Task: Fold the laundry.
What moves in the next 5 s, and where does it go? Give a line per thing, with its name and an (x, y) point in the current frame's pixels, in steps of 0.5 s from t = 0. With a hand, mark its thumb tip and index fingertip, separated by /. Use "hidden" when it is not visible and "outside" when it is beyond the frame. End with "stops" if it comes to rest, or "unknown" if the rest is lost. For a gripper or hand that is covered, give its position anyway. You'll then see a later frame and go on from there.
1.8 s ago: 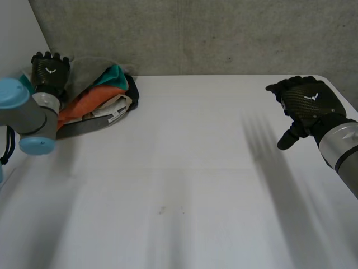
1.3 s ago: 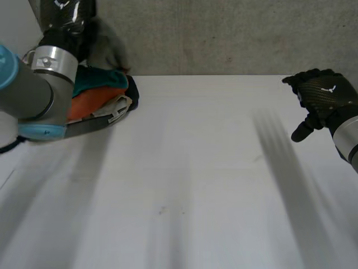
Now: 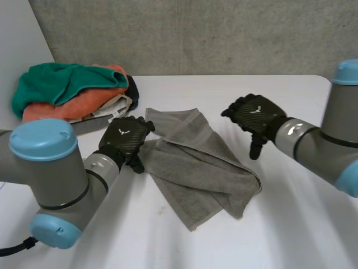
gray towel: (199, 165) (206, 161) (214, 156) (220, 146) (224, 129) (178, 162) (194, 130) (188, 75) (218, 56) (206, 95) (204, 136)
left robot hand: (140, 170)/(152, 127) (133, 152)/(144, 122) (126, 135)/(135, 118) (121, 105)/(127, 94) (119, 57)/(119, 42) (128, 45)/(135, 31) (116, 14)/(125, 11) (100, 62)/(103, 48) (110, 24)/(113, 7) (123, 109)/(134, 85) (122, 161)/(136, 126)
right robot hand: (254, 157)/(223, 114) (274, 142)/(250, 112) (293, 128)/(278, 109) (296, 136)/(288, 124) (275, 178)/(272, 165) (266, 127)/(247, 85) (230, 130)/(222, 114) (320, 55)/(310, 38) (330, 25)/(328, 10) (296, 105)/(287, 91) (287, 143)/(279, 130)

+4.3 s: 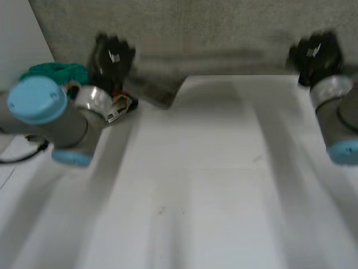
gray towel: (207, 67) (204, 136) (204, 136) (209, 119) (213, 101) (219, 104) (229, 59) (208, 103) (213, 126) (219, 149) (228, 159)
left robot hand: (124, 77)/(131, 63) (121, 157)/(138, 118) (123, 167)/(134, 138) (104, 129)/(112, 105) (85, 92)/(89, 72) (72, 73)/(75, 56) (94, 12)/(96, 0) (115, 102)/(119, 90) (120, 113)/(127, 90) (124, 123)/(134, 91) (122, 130)/(133, 88)
right robot hand: (302, 80)/(292, 64) (286, 143)/(279, 130) (287, 144)/(279, 131) (312, 115)/(307, 100) (338, 85)/(335, 70) (357, 81)/(357, 66) (357, 11)/(357, 0) (303, 105)/(298, 92) (312, 114)/(304, 92) (320, 124)/(311, 92) (321, 122)/(312, 93)

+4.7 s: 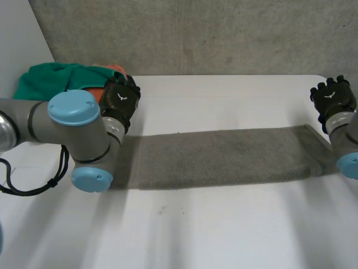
gray towel: (221, 158) (233, 159) (245, 161) (222, 164) (218, 164) (200, 163) (199, 163) (195, 165) (195, 165) (191, 164) (232, 137)
left robot hand: (126, 128)/(138, 91) (119, 132)/(130, 85) (112, 136)/(123, 80) (128, 123)/(139, 62) (139, 125)/(152, 65) (146, 128)/(160, 67) (195, 155)/(209, 107) (163, 174)/(171, 143) (190, 149)/(219, 90) (194, 151)/(224, 91) (199, 135)/(231, 71)
right robot hand: (323, 128)/(313, 92) (320, 119)/(311, 93) (316, 109)/(309, 94) (257, 155)/(236, 113) (268, 178)/(252, 159) (205, 174)/(179, 137) (248, 164)/(242, 118) (221, 181)/(209, 140) (241, 191)/(234, 143) (215, 194)/(208, 149) (250, 129)/(249, 112)

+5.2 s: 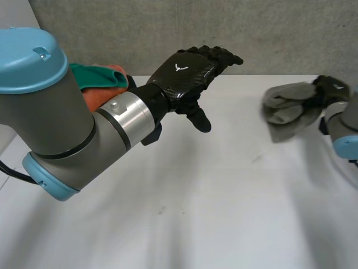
gray towel: (292, 110) (315, 113) (333, 115) stops
green towel: (67, 85) (67, 85) (67, 85) (67, 85) (74, 75) (82, 63) (91, 50) (115, 87) (140, 124) (165, 161) (235, 192)
left robot hand: (207, 129)/(242, 62) (206, 120)/(237, 53) (183, 110)/(207, 49) (73, 93)/(81, 67) (63, 70)/(69, 52) (78, 45)/(85, 30) (92, 20)/(101, 8) (95, 73)/(105, 52) (99, 126)/(109, 95) (102, 179)/(112, 138) (106, 170)/(119, 128)
right robot hand: (305, 105)/(307, 92) (330, 104)/(331, 72) (344, 112)/(339, 67) (310, 162)/(281, 119) (307, 164)/(275, 120) (312, 155)/(281, 108) (317, 145)/(288, 96) (289, 158)/(264, 118) (262, 171)/(240, 140) (235, 183)/(215, 163) (354, 220)/(305, 178)

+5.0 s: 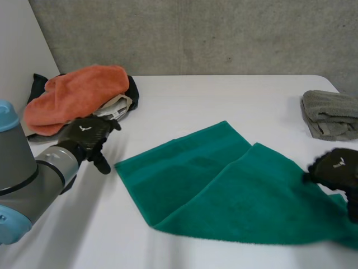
green towel: (235, 192) (235, 192) (237, 182) (242, 156) (243, 163) (243, 178) (221, 147) (193, 106) (190, 124) (191, 134) (193, 130)
left robot hand: (106, 170)/(119, 128) (115, 172)/(129, 129) (124, 177)/(141, 134) (136, 185)/(154, 143) (139, 176)/(153, 146) (139, 163)/(148, 148) (133, 140)/(140, 128) (126, 115)/(132, 102) (122, 157)/(128, 130) (137, 177)/(147, 145) (130, 163)/(138, 146)
right robot hand: (354, 220)/(305, 178) (292, 192)/(260, 166) (258, 149)/(240, 135) (266, 85)/(257, 76) (267, 104)/(247, 88) (266, 145)/(229, 118) (266, 133)/(238, 109) (267, 107)/(255, 91) (277, 137)/(268, 123) (281, 149)/(271, 136) (286, 145)/(276, 132)

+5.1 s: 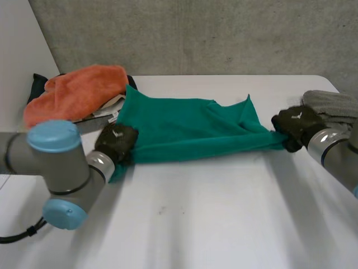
green towel: (193, 129) (204, 134) (210, 42) (197, 123) (210, 179) (213, 155) (214, 157) (217, 156) (241, 161) (211, 165) (211, 165)
left robot hand: (128, 159)/(134, 146) (95, 124)/(101, 111) (70, 0)/(76, 0) (110, 150)/(116, 136) (92, 212)/(106, 193) (125, 133)/(131, 121) (119, 130)/(124, 85) (121, 143)/(133, 94) (120, 138)/(131, 83) (123, 137)/(135, 81) (187, 163)/(208, 112)
right robot hand: (287, 144)/(277, 131) (333, 102)/(320, 87) (355, 0)/(348, 0) (284, 142)/(274, 129) (337, 195)/(316, 180) (295, 131)/(286, 122) (310, 151)/(292, 116) (330, 162)/(318, 143) (329, 128)/(318, 113) (187, 179)/(158, 155) (260, 196)/(233, 153)

